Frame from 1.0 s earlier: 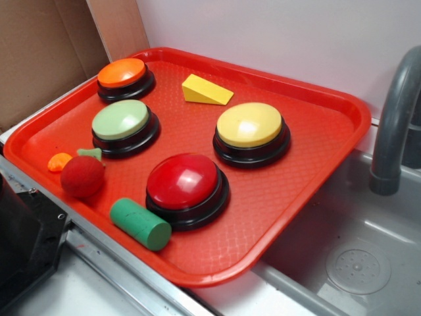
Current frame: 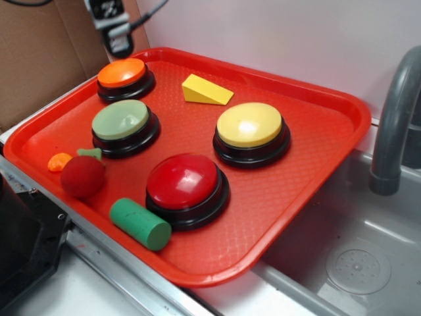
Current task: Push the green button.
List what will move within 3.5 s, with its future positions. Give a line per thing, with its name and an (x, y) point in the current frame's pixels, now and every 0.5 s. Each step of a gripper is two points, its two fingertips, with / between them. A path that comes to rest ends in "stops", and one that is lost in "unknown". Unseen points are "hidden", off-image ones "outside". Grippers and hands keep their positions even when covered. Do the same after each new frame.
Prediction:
robot's right gripper: (116, 44)/(128, 59) (116, 78)/(119, 112) (114, 92)/(120, 120) (129, 103)/(136, 128) (121, 89)/(127, 117) (90, 69)/(97, 91) (81, 62)/(88, 84) (69, 57)/(77, 74)

